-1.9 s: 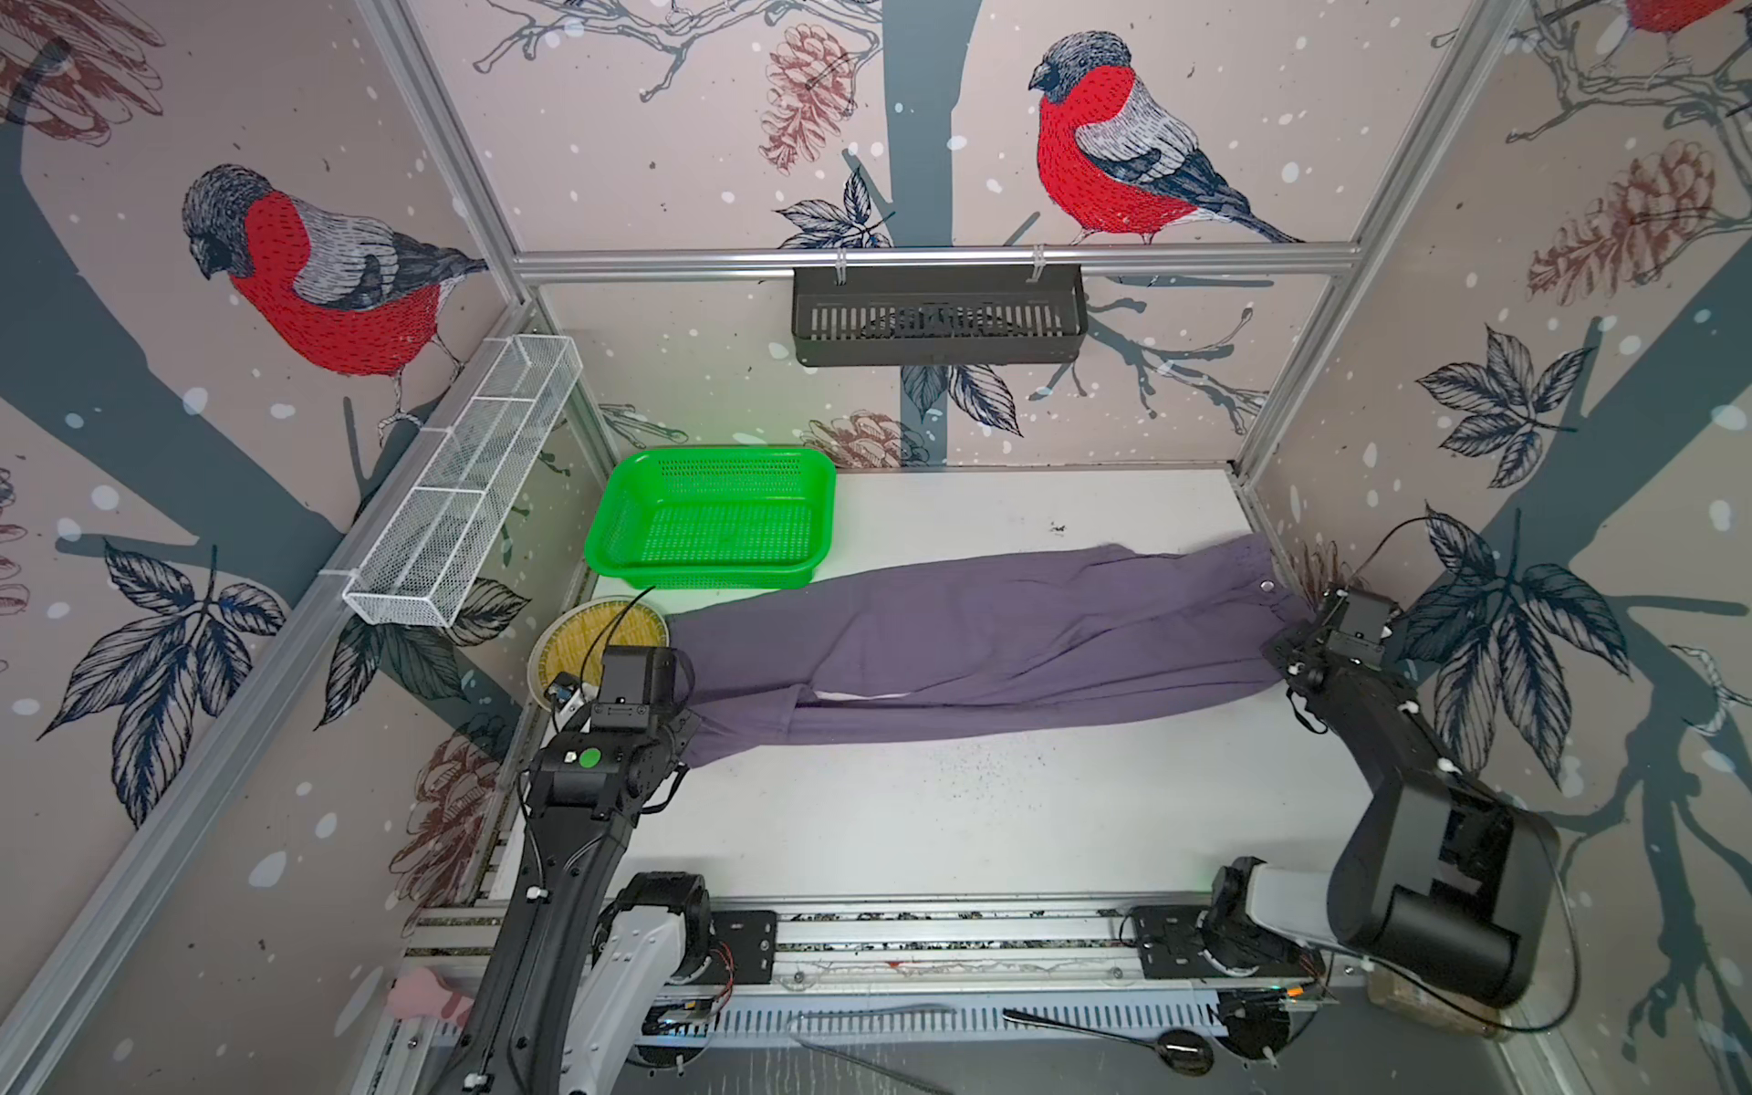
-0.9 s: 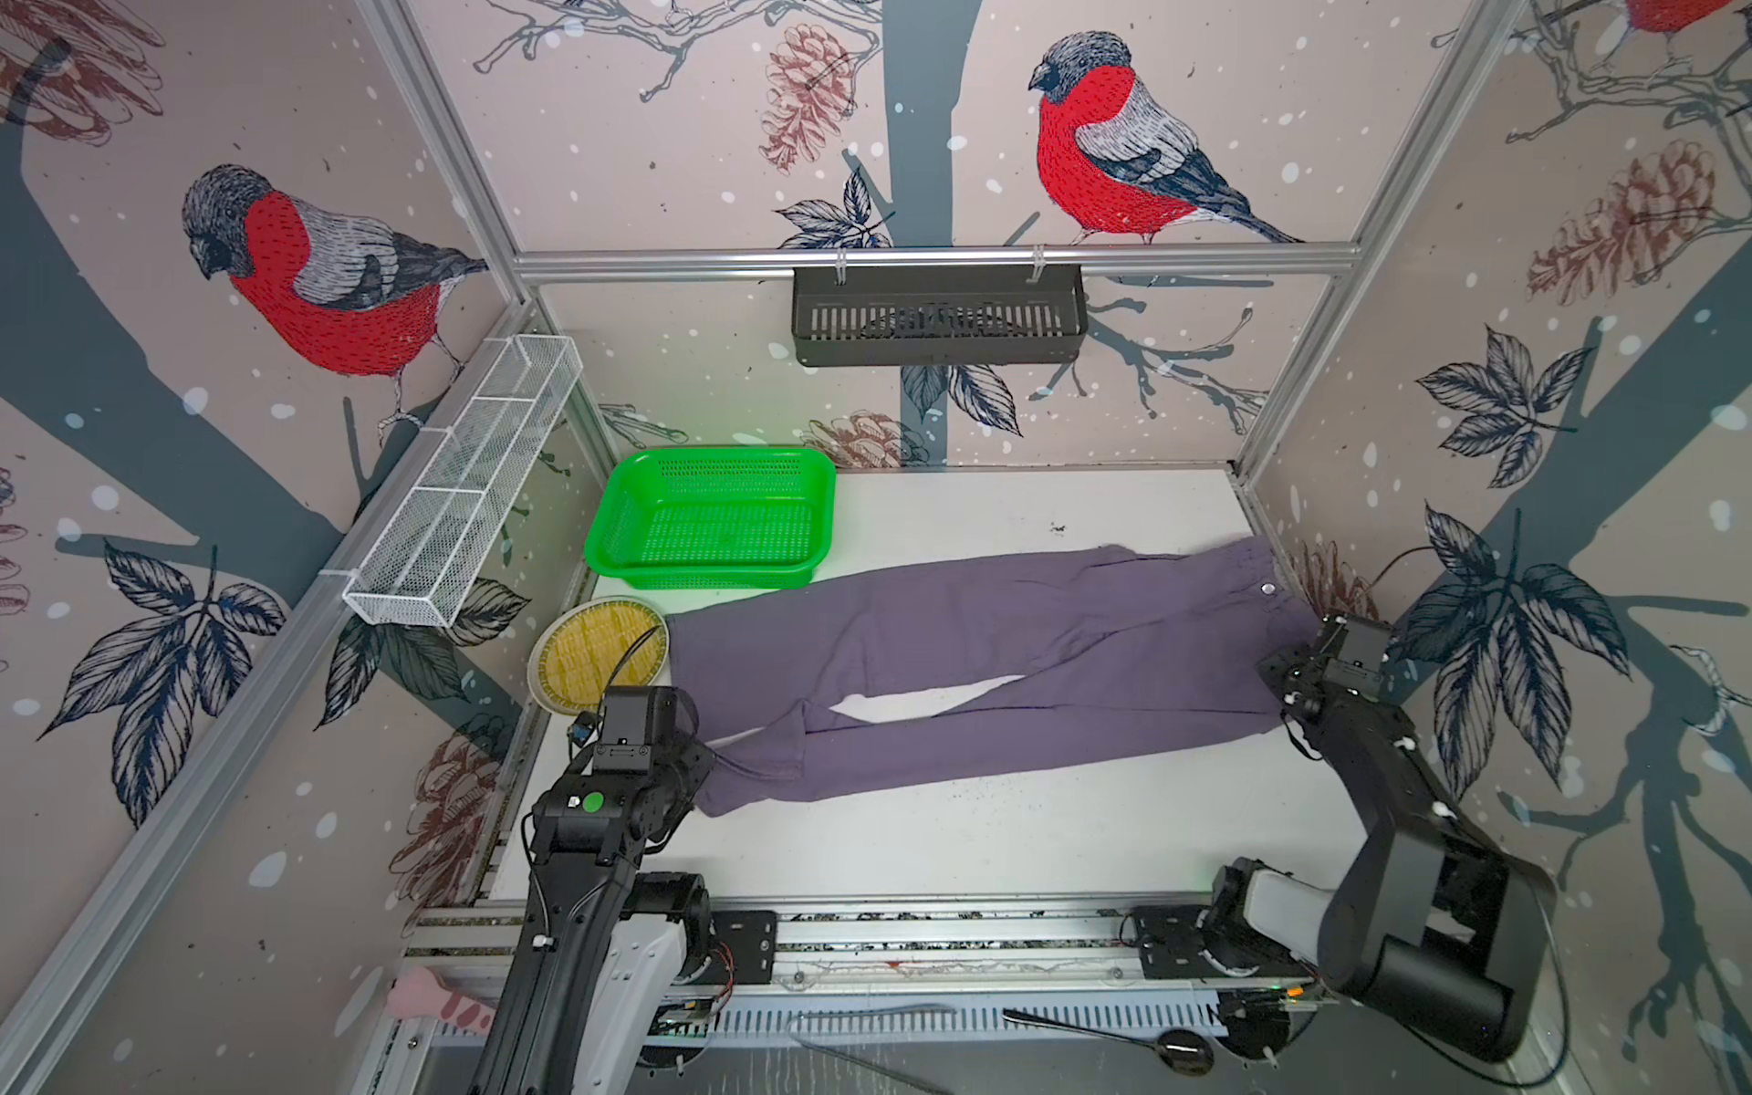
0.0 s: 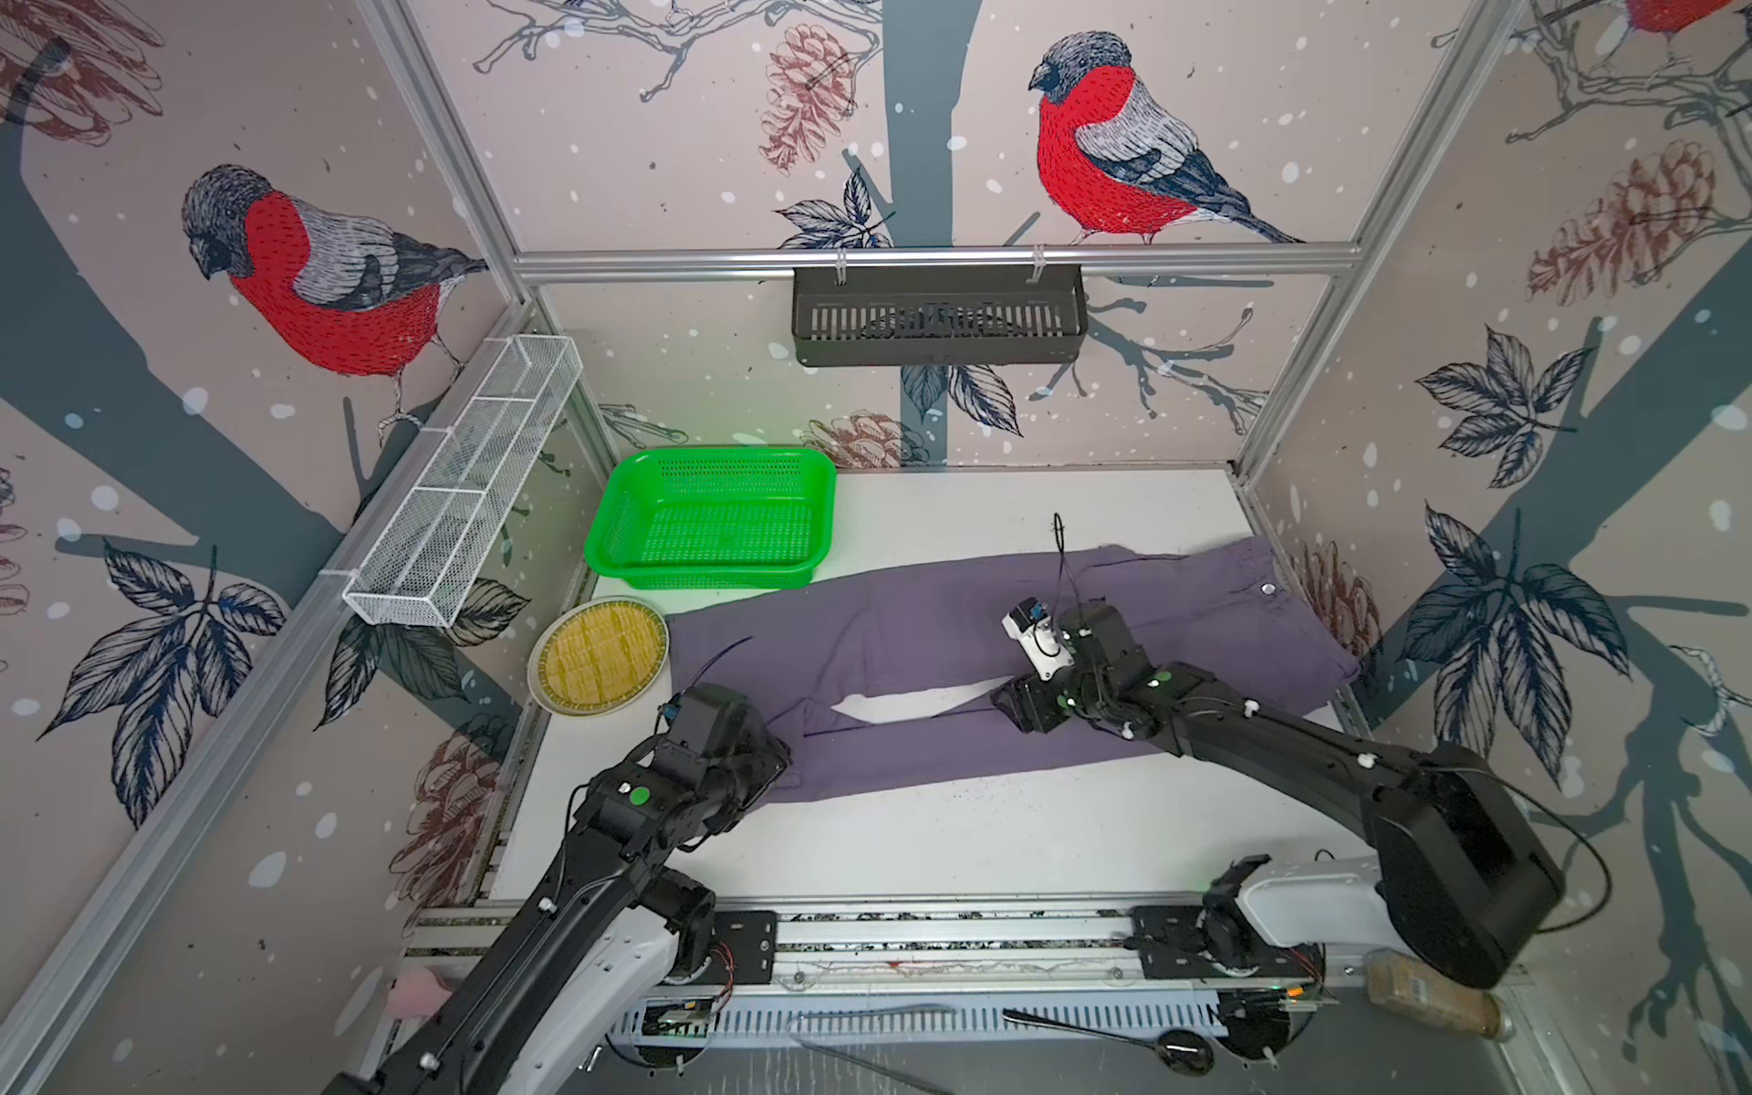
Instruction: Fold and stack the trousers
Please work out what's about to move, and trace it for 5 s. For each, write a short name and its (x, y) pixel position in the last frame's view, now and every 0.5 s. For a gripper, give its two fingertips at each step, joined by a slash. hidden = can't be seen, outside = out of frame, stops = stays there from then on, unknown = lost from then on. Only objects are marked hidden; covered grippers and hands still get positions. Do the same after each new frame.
robot's left gripper: (753, 785)/(786, 749) (776, 778)/(806, 756) (782, 782)/(805, 769) (781, 771)/(782, 770) (786, 773)/(805, 766) (786, 776)/(792, 774) (781, 744)/(784, 743) (796, 695)/(800, 695) (708, 684)/(712, 683) (706, 707)/(709, 706) (718, 720)/(721, 719)
robot's right gripper: (993, 698)/(1026, 679) (985, 711)/(1018, 690) (983, 714)/(1016, 694) (982, 716)/(1015, 695) (982, 717)/(1014, 697) (981, 716)/(1014, 696) (981, 715)/(1013, 695) (959, 694)/(988, 671) (912, 711)/(931, 678) (908, 718)/(920, 692) (899, 738)/(911, 704)

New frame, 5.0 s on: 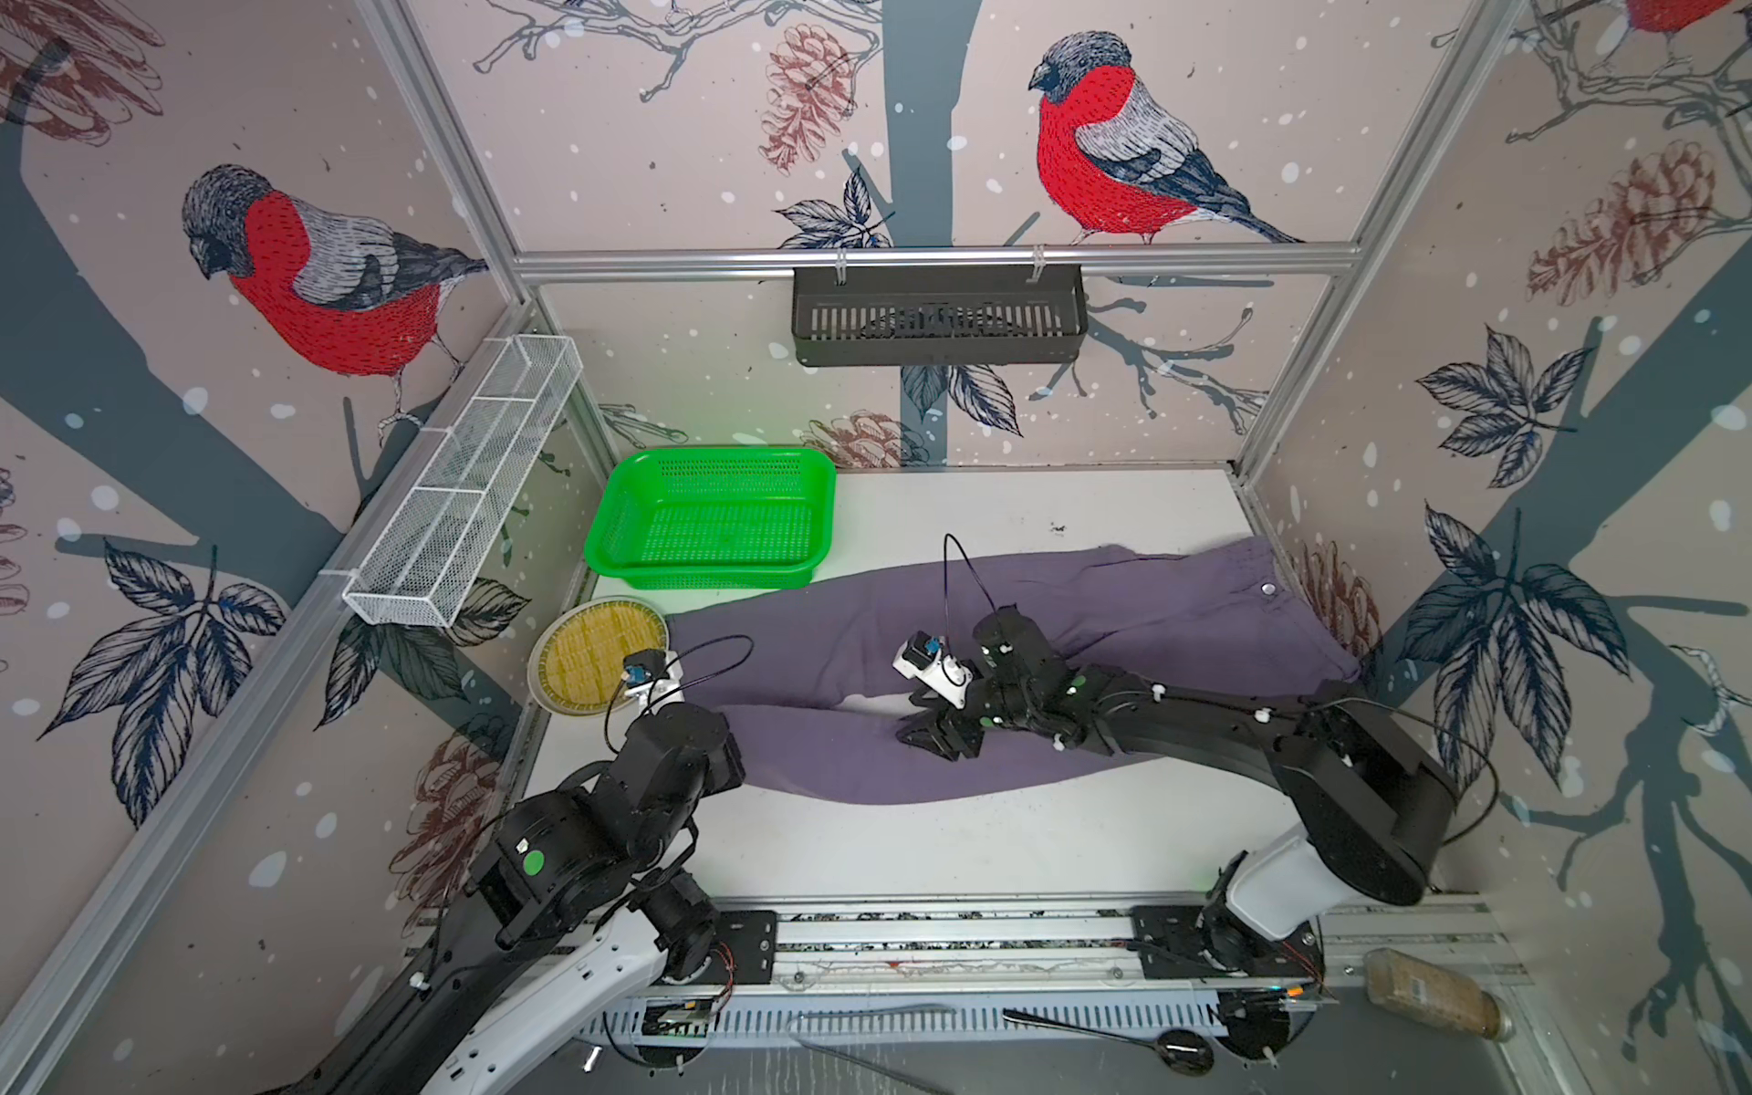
robot's left gripper: (718, 720)/(721, 719) (732, 717)/(735, 717) (743, 717)/(746, 717) (746, 719)/(749, 719) (698, 688)/(743, 672) (645, 644)/(692, 622) (676, 658)/(721, 641) (752, 735)/(786, 722) (775, 799)/(798, 791) (778, 802)/(779, 802) (727, 767)/(728, 767)
robot's right gripper: (899, 738)/(911, 704) (831, 763)/(836, 724) (774, 746)/(775, 704) (762, 733)/(761, 728) (769, 785)/(769, 783) (737, 890)/(737, 884) (751, 893)/(746, 842) (864, 750)/(879, 709) (952, 677)/(980, 651) (975, 671)/(1005, 649) (1015, 648)/(1053, 643)

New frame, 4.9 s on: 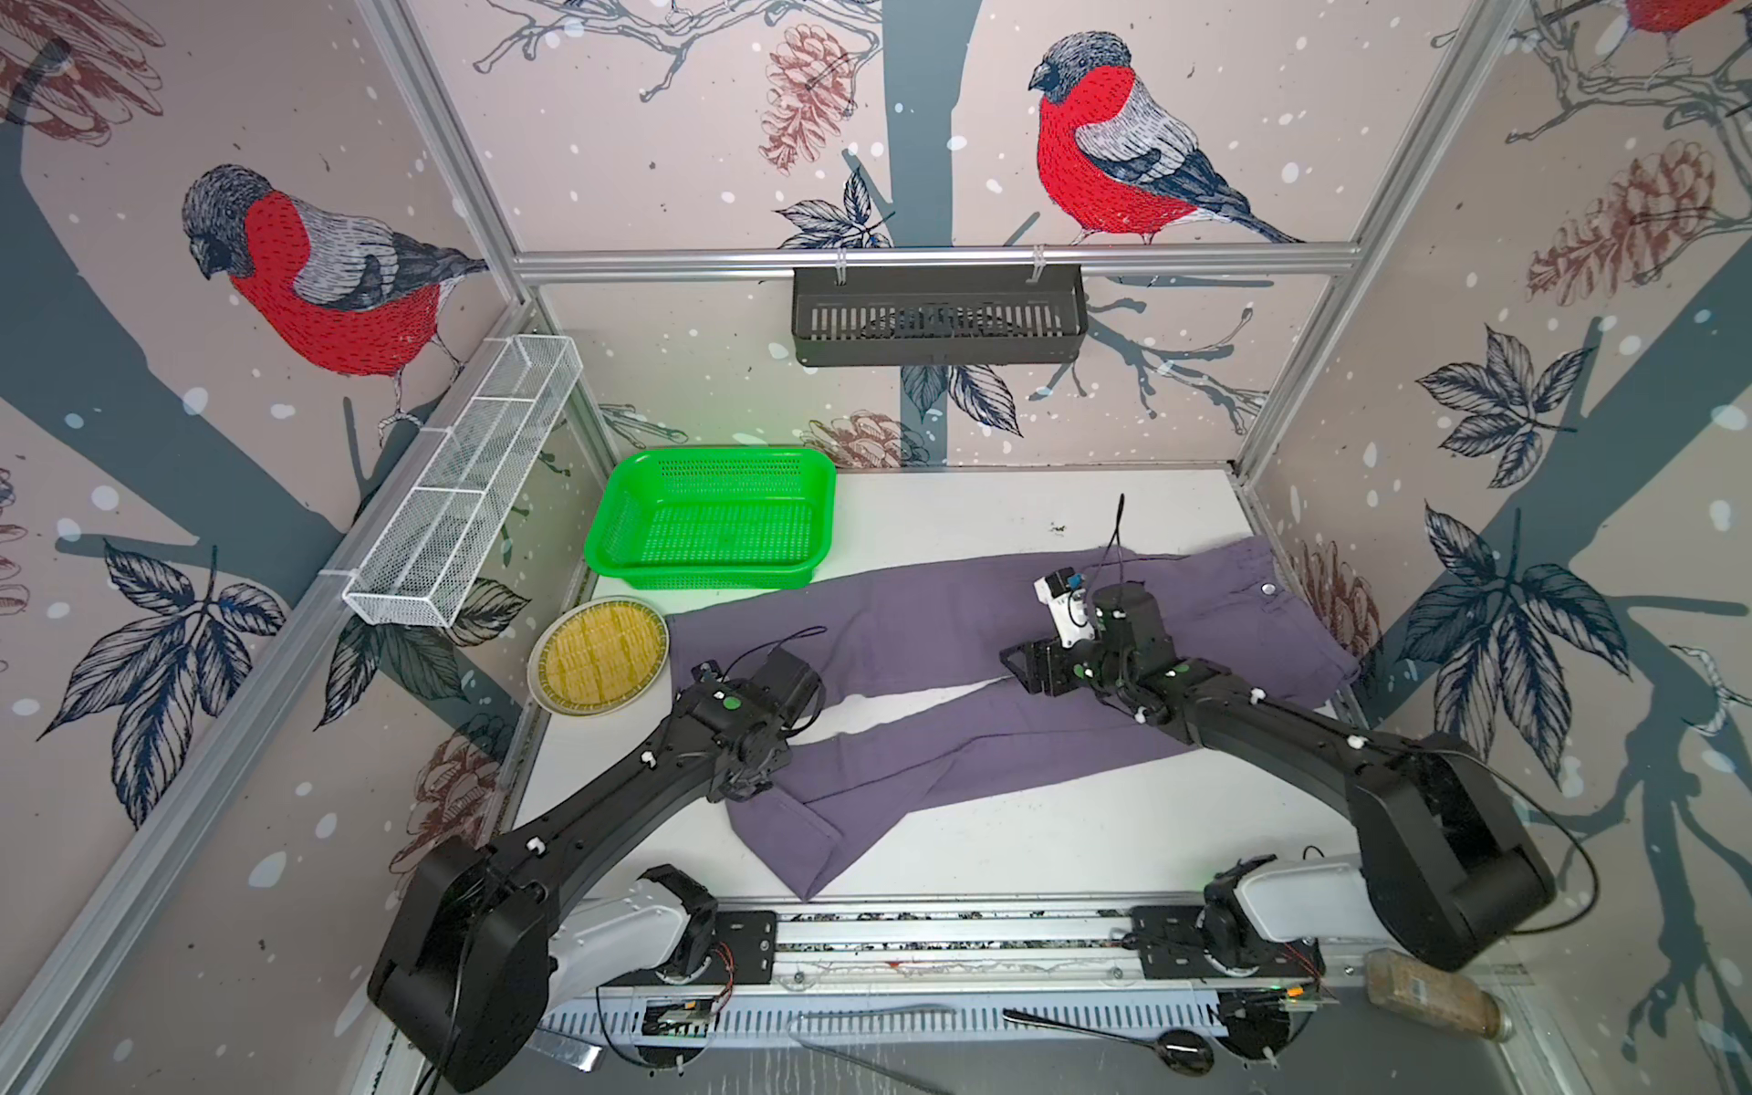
robot's left gripper: (740, 763)/(741, 762) (671, 765)/(672, 764) (659, 766)/(669, 756) (665, 737)/(698, 706) (752, 747)/(788, 725) (748, 732)/(785, 715) (739, 740)/(777, 724) (738, 735)/(776, 721) (733, 722)/(772, 707) (741, 776)/(782, 757) (735, 857)/(769, 835)
robot's right gripper: (1002, 656)/(1037, 645) (1047, 653)/(1088, 657) (1072, 668)/(1115, 676) (984, 686)/(1018, 669) (928, 760)/(944, 727) (920, 772)/(928, 747) (917, 785)/(918, 782) (908, 866)/(910, 856) (892, 811)/(904, 770) (930, 690)/(967, 667) (987, 656)/(1028, 645)

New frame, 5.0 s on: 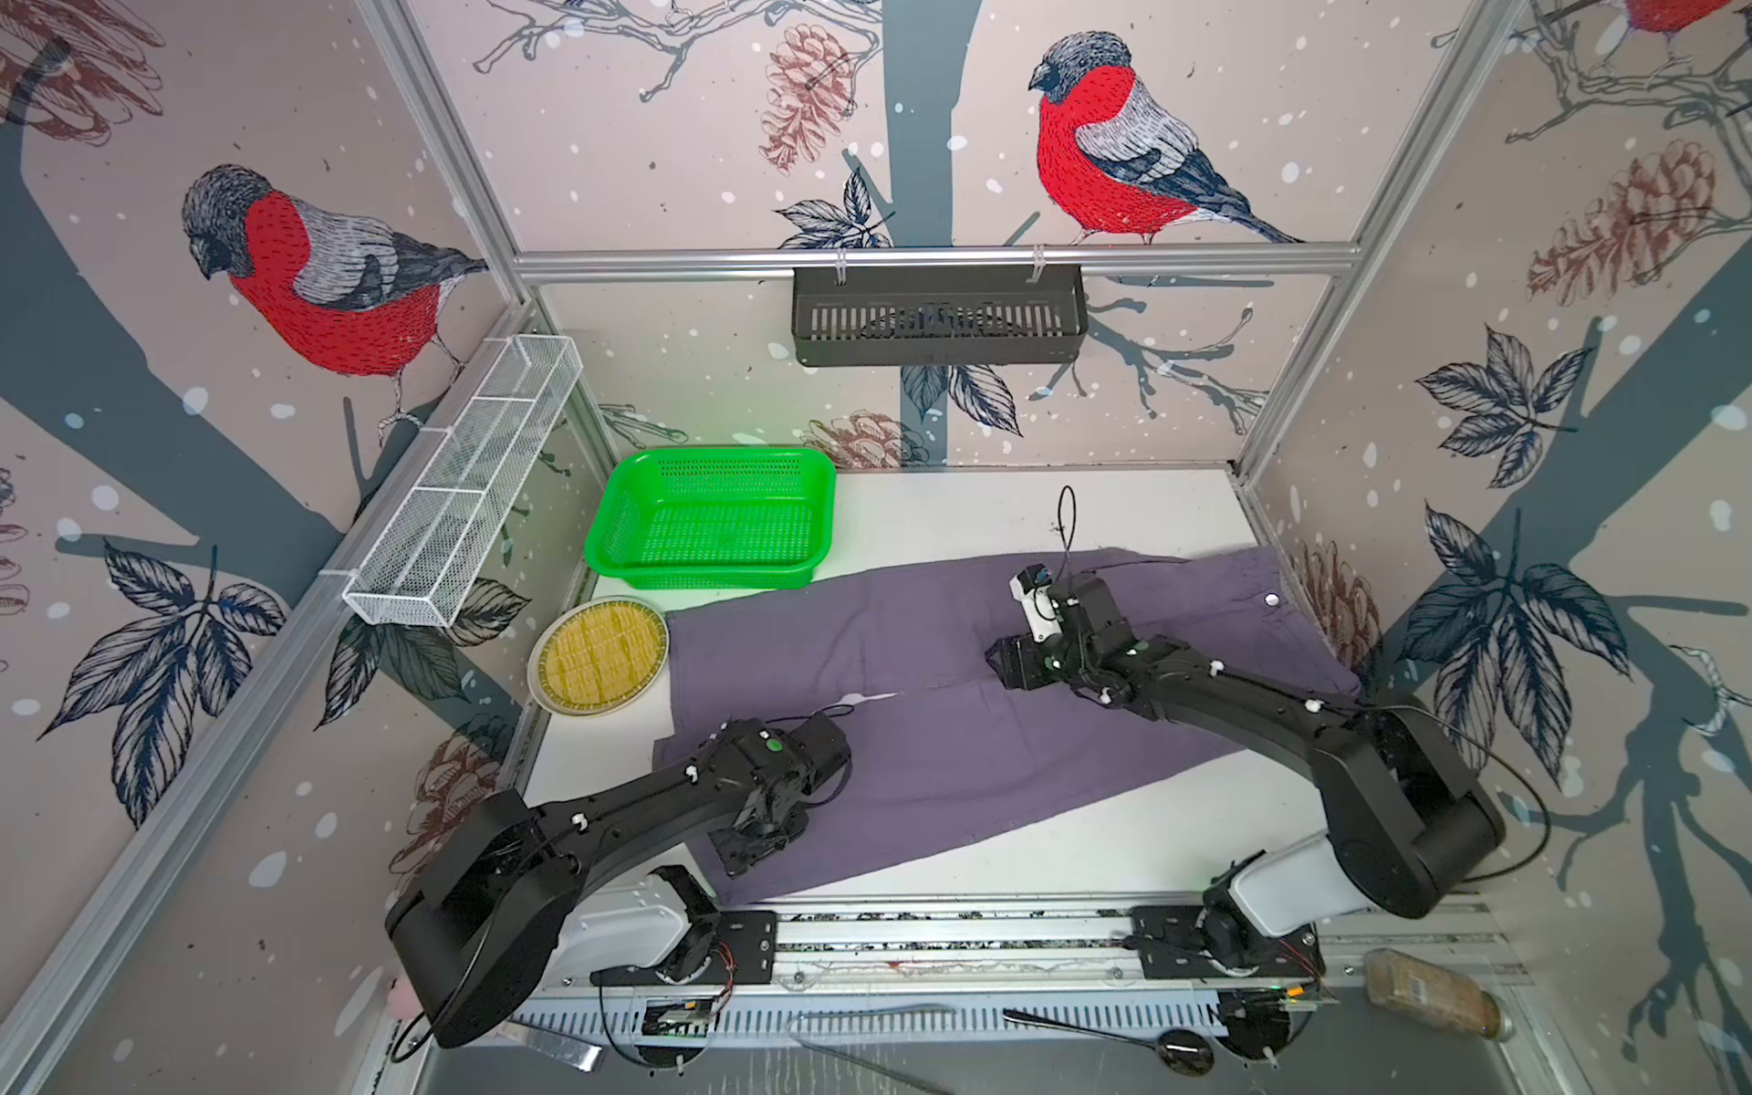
robot's left gripper: (735, 857)/(769, 835) (723, 847)/(726, 845) (677, 834)/(681, 828) (653, 842)/(668, 807) (628, 760)/(660, 710) (722, 673)/(768, 644) (740, 648)/(790, 628) (736, 638)/(786, 621) (708, 638)/(745, 614) (687, 651)/(714, 623) (696, 683)/(724, 657)
robot's right gripper: (987, 656)/(1028, 645) (998, 659)/(1037, 650) (1008, 662)/(1047, 656) (1028, 642)/(1067, 640) (1096, 607)/(1145, 620) (1139, 617)/(1187, 640) (1165, 659)/(1213, 693) (1187, 692)/(1234, 734) (1200, 591)/(1251, 626) (1193, 583)/(1245, 616) (1187, 585)/(1238, 617)

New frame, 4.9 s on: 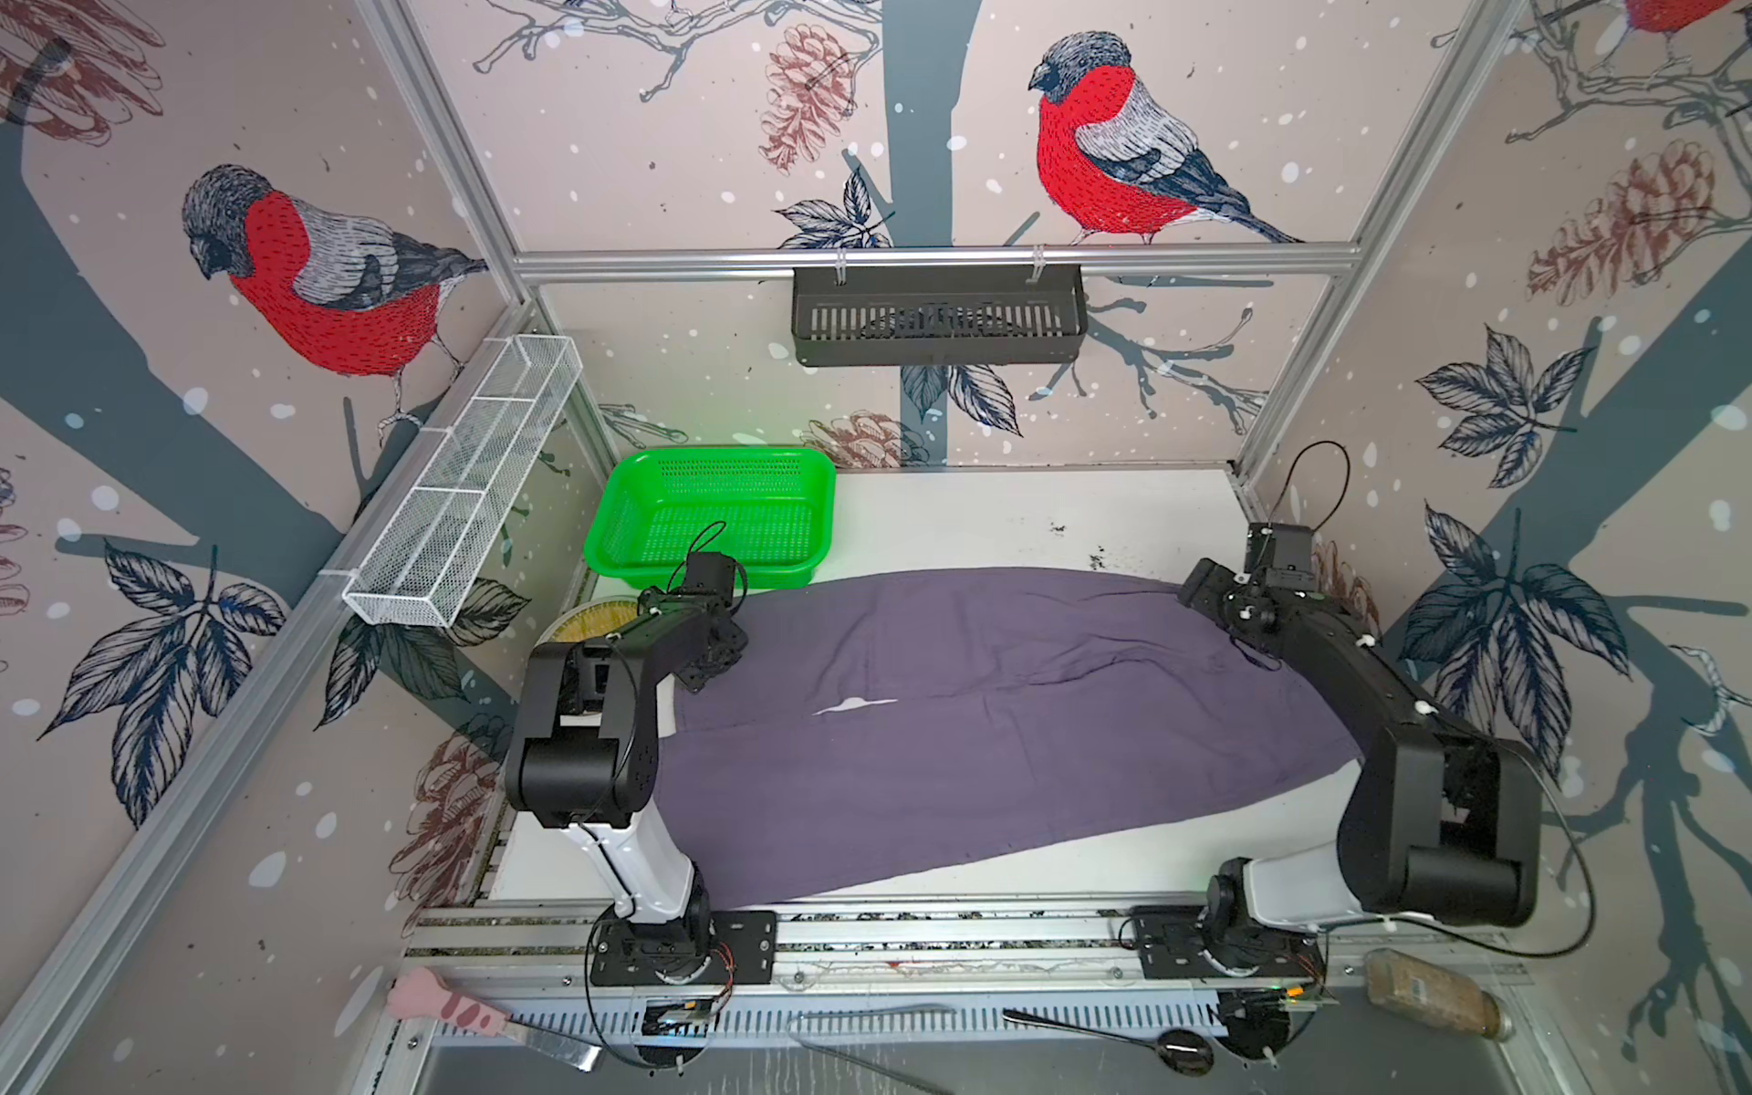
robot's left gripper: (694, 675)/(722, 648) (688, 700)/(716, 673) (686, 659)/(716, 631) (684, 647)/(709, 619) (675, 638)/(705, 611) (675, 633)/(702, 609) (682, 629)/(690, 623) (697, 613)/(698, 613) (692, 626)/(693, 625) (688, 652)/(689, 652) (681, 654)/(682, 654)
robot's right gripper: (1189, 586)/(1240, 618) (1184, 585)/(1234, 617) (1184, 573)/(1233, 605) (1187, 571)/(1236, 603) (1183, 570)/(1232, 602) (1178, 570)/(1226, 602) (1173, 573)/(1219, 604) (1210, 542)/(1258, 574) (1199, 559)/(1244, 589) (1190, 584)/(1228, 609) (1190, 558)/(1201, 565)

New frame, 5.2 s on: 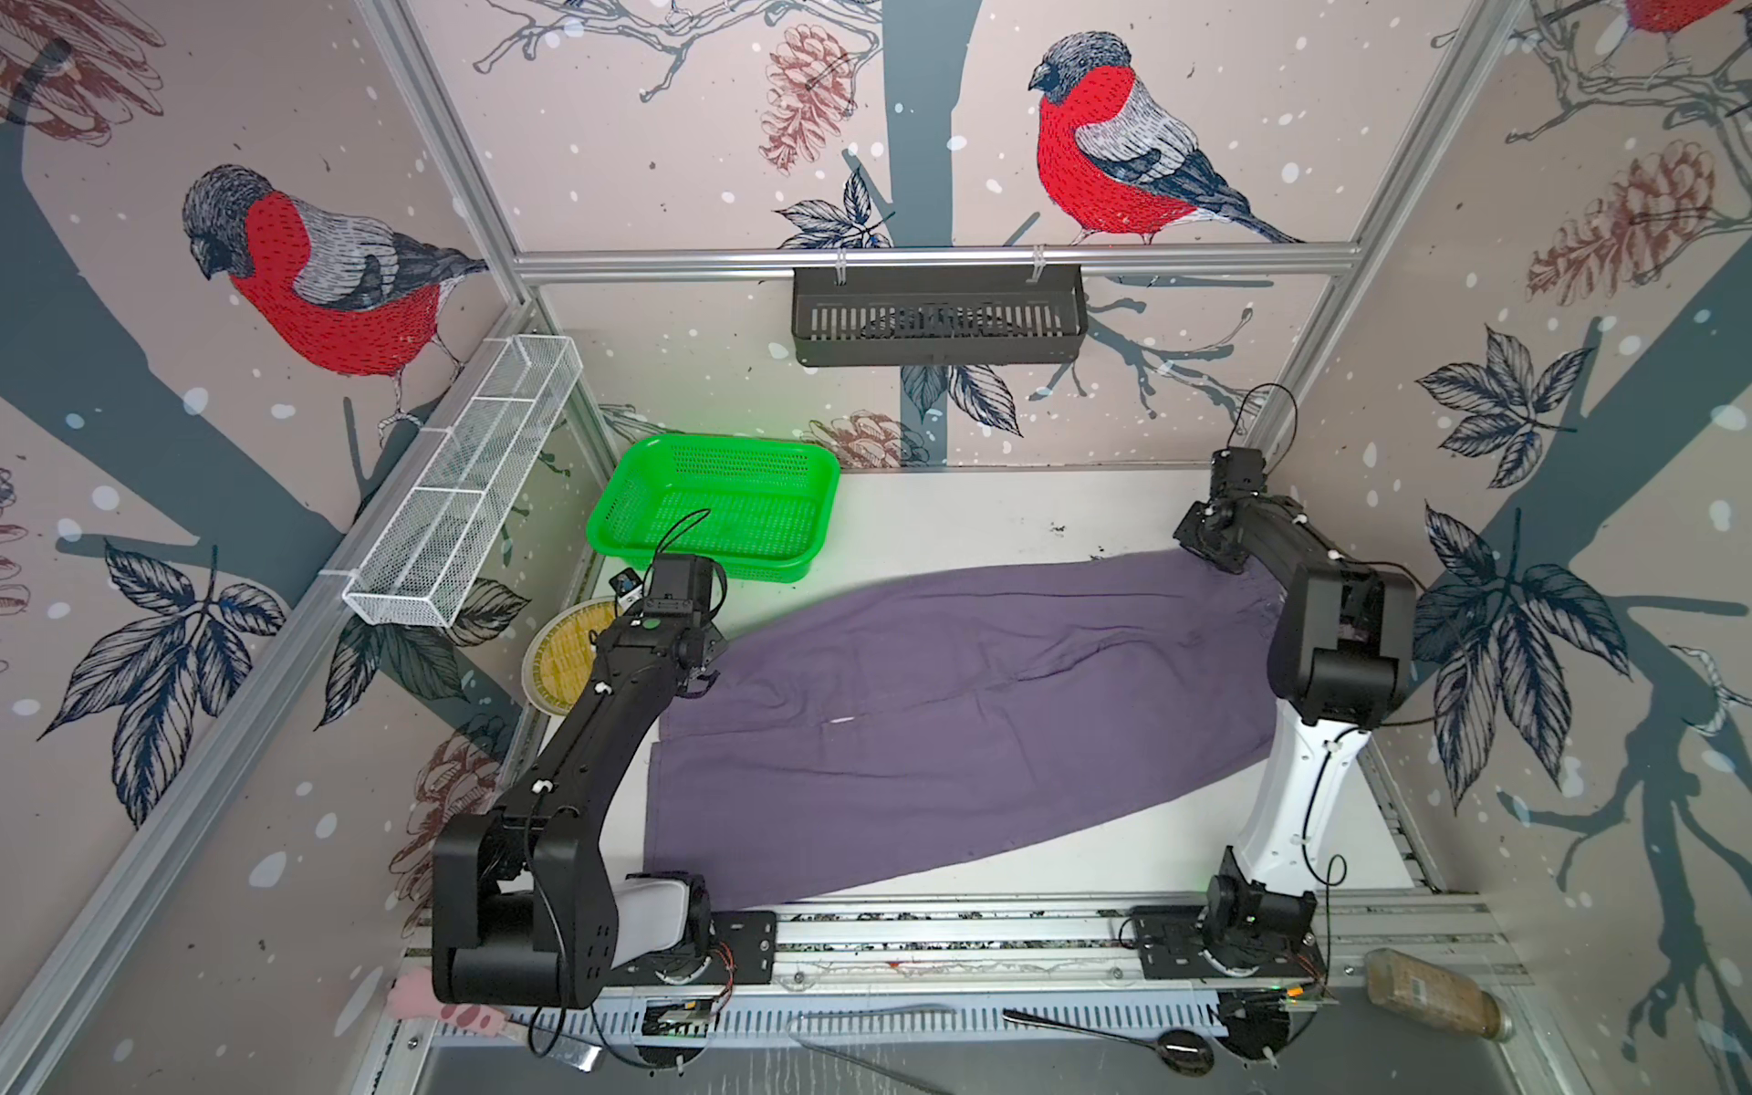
purple trousers: (983, 717) (983, 717) (983, 717) (983, 714) (980, 698) (976, 675) (972, 673) (955, 725) (964, 723) (961, 709) (945, 671)
robot's left gripper: (678, 653)/(679, 652) (678, 658)/(679, 658) (682, 662)/(683, 661) (685, 662)/(686, 661) (679, 639)/(680, 638) (636, 611)/(637, 610) (641, 617)/(643, 616) (663, 715)/(664, 714) (713, 778)/(714, 777) (722, 795)/(723, 794) (700, 730)/(702, 729)
robot's right gripper: (1194, 541)/(1209, 550) (1177, 520)/(1209, 540) (1159, 551)/(1191, 571) (1176, 556)/(1190, 564) (1182, 522)/(1184, 523) (1198, 469)/(1200, 470) (1219, 473)/(1221, 474) (1249, 600)/(1251, 602) (1229, 659)/(1231, 661) (1223, 645)/(1225, 647) (1208, 605)/(1209, 607)

